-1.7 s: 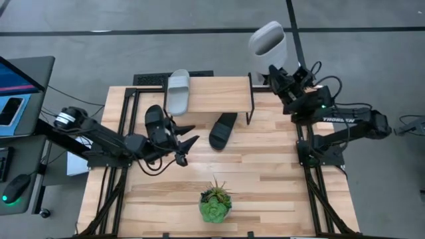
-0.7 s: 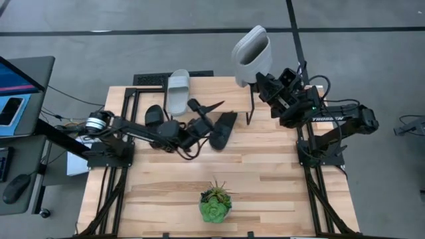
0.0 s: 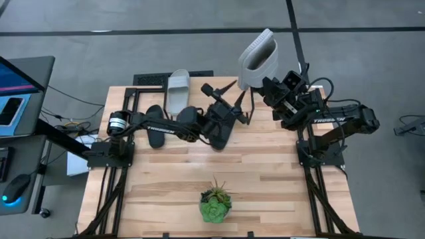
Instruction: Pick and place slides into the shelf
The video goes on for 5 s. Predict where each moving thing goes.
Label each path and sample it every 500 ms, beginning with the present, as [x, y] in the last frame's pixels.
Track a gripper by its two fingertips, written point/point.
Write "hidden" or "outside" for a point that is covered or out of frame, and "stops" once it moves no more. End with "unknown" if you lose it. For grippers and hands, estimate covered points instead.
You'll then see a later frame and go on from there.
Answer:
white slide sandal: [258, 60] [258, 60] [258, 60] [255, 62] [257, 60] [261, 62] [264, 63] [266, 64] [267, 65] [262, 51] [250, 35]
robot's left gripper: [238, 81]/[246, 88] [243, 83]/[251, 92] [241, 81]/[249, 90] [243, 79]/[251, 88] [246, 80]/[249, 84] [252, 81]/[254, 84] [251, 81]/[253, 84] [249, 76]/[251, 78] [244, 68]/[246, 71] [241, 65]/[243, 67] [231, 55]/[233, 58]
robot's right gripper: [264, 78]/[264, 78] [266, 77]/[266, 77] [265, 78]/[265, 78] [261, 79]/[261, 79] [261, 81]/[261, 80] [265, 82]/[265, 82] [269, 90]/[260, 81] [274, 92]/[261, 79] [265, 97]/[254, 86] [264, 98]/[255, 88] [259, 113]/[251, 102]

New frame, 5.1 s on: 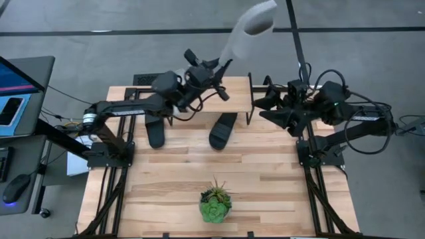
white slide sandal: [247, 32] [230, 42] [216, 68] [200, 70] [197, 77] [204, 90] [205, 93] [206, 98] [206, 106] stops
robot's left gripper: [228, 56]/[230, 59] [216, 76]/[217, 78] [210, 97]/[211, 98] [195, 96]/[195, 96] [199, 101]/[199, 100] [210, 114]/[210, 113] [208, 117]/[208, 116] [210, 120]/[211, 119] [206, 128]/[206, 127] [210, 129]/[210, 129] [202, 131]/[202, 131]
robot's right gripper: [260, 114]/[252, 104] [275, 120]/[267, 110] [280, 122]/[274, 112] [279, 119]/[274, 109] [276, 119]/[273, 109] [274, 114]/[272, 106] [276, 115]/[275, 106] [276, 111]/[276, 103] [277, 112]/[277, 103] [277, 108]/[278, 101] [276, 106]/[277, 99]

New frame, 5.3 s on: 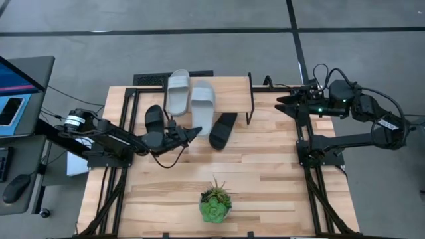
robot's left gripper: [202, 129]/[202, 128] [202, 128]/[202, 127] [201, 125]/[201, 124] [201, 124]/[201, 122] [199, 121]/[199, 117] [199, 121]/[199, 117] [200, 122]/[199, 116] [198, 120]/[197, 115] [198, 121]/[197, 116] stops

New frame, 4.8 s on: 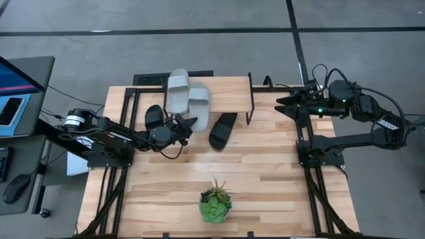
robot's left gripper: [198, 123]/[198, 119] [197, 123]/[198, 119] [197, 125]/[198, 121] [192, 122]/[194, 119] [187, 124]/[189, 121] [188, 130]/[190, 127] [161, 114]/[161, 118] [152, 120]/[154, 126] [140, 123]/[141, 129] [125, 112]/[127, 118] [134, 106]/[137, 111]
robot's right gripper: [274, 108]/[276, 101] [274, 108]/[276, 101] [274, 108]/[276, 101] [274, 108]/[276, 101] [274, 108]/[276, 101] [274, 109]/[276, 102] [272, 113]/[271, 106] [261, 115]/[261, 115] [266, 121]/[266, 121] [250, 104]/[250, 104] [231, 102]/[231, 102]

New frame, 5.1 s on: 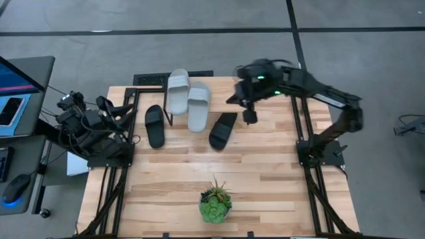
white slide sandal: [199, 107] [199, 107] [199, 107] [199, 107] [199, 107] [199, 105] [199, 102] [199, 99] [200, 95] [201, 92] [201, 90]
robot's right gripper: [226, 104]/[226, 104] [210, 132]/[210, 132] [199, 142]/[199, 142] [196, 144]/[196, 144] [197, 141]/[197, 141] [197, 136]/[197, 136] [198, 131]/[198, 131] [199, 125]/[199, 125] [200, 119]/[200, 119] stops

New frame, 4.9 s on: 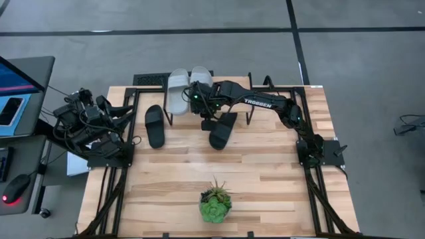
robot's right gripper: [200, 114]/[200, 114] [205, 121]/[205, 121] [203, 104]/[203, 104] [217, 105]/[217, 105] [226, 116]/[226, 116] [221, 147]/[221, 147] [227, 151]/[227, 151] [224, 154]/[224, 154] [224, 156]/[224, 156] [224, 156]/[225, 153] [222, 154]/[224, 147]

